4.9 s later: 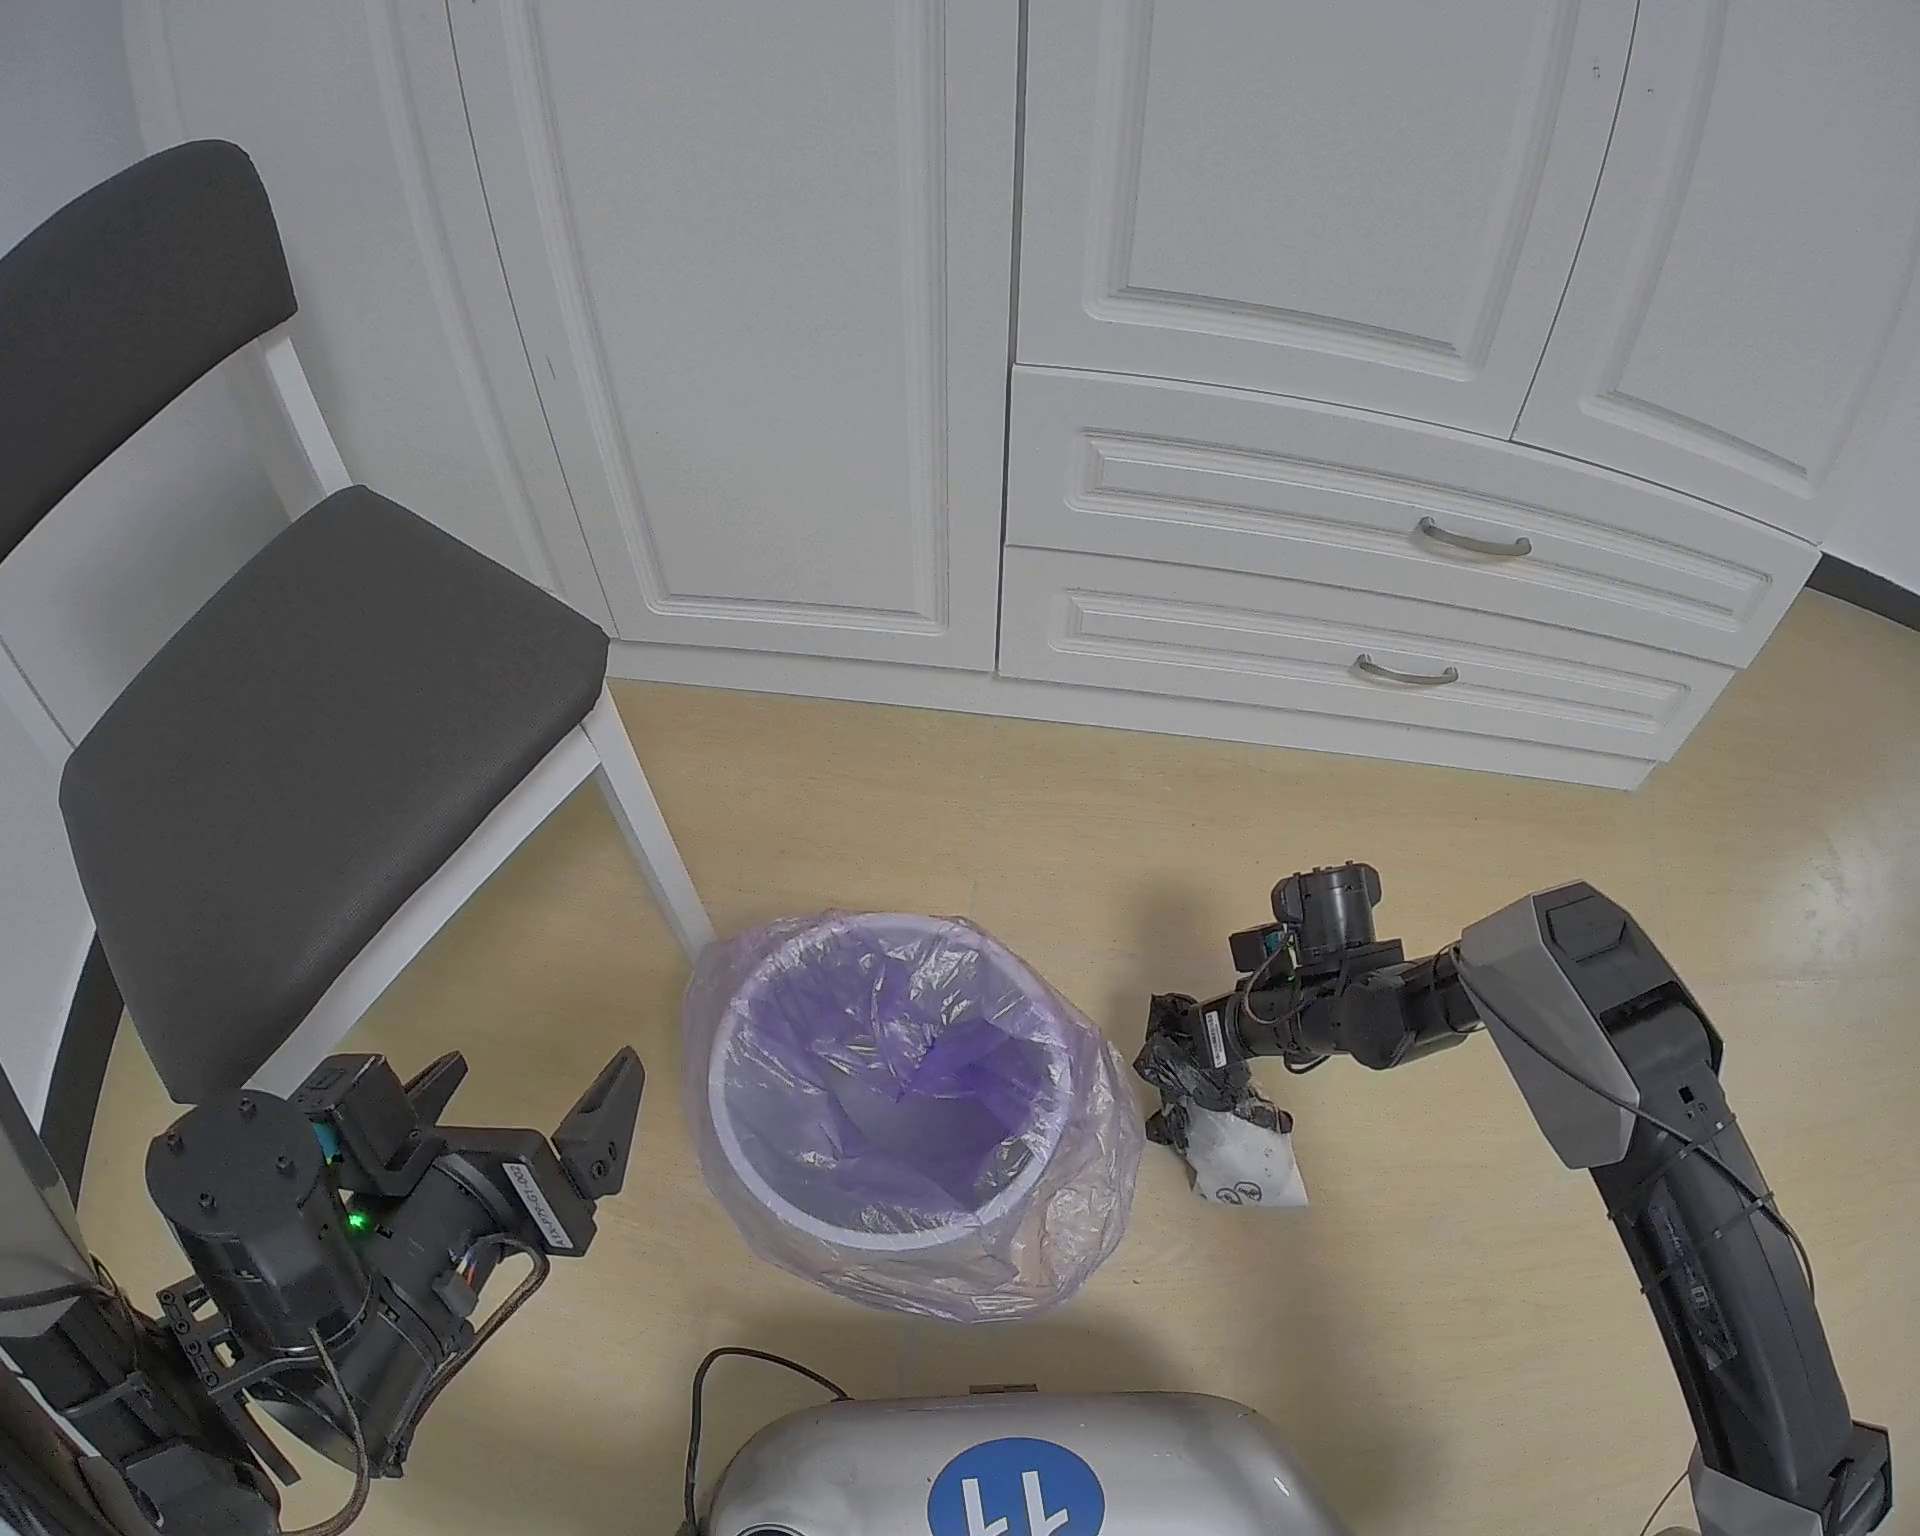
black and white crumpled trash: (1218, 1107) (1231, 1023) (1235, 925) (1165, 890) (1017, 989) (870, 1089) (876, 1083) (897, 1102) (880, 1100) (861, 1089) (864, 1089)
robot's left gripper: (459, 1065)/(624, 1060) (482, 1092)/(652, 1102) (487, 1104)/(657, 1110) (471, 1084)/(643, 1092) (454, 982)/(634, 995) (415, 926)/(592, 939) (402, 916)/(576, 927) (402, 924)/(576, 936) (407, 929)/(579, 941) (410, 936)/(583, 948) (377, 946)/(550, 964)
robot's right gripper: (1189, 1022)/(1193, 1020) (1222, 967)/(1227, 966) (1256, 842)/(1261, 841) (1176, 771)/(1182, 768) (950, 915)/(957, 910) (845, 1026)/(851, 1022) (852, 987)/(858, 985) (895, 1059)/(900, 1056) (847, 1099)/(925, 1055) (850, 1076)/(950, 1006) (1065, 987)/(1189, 911)

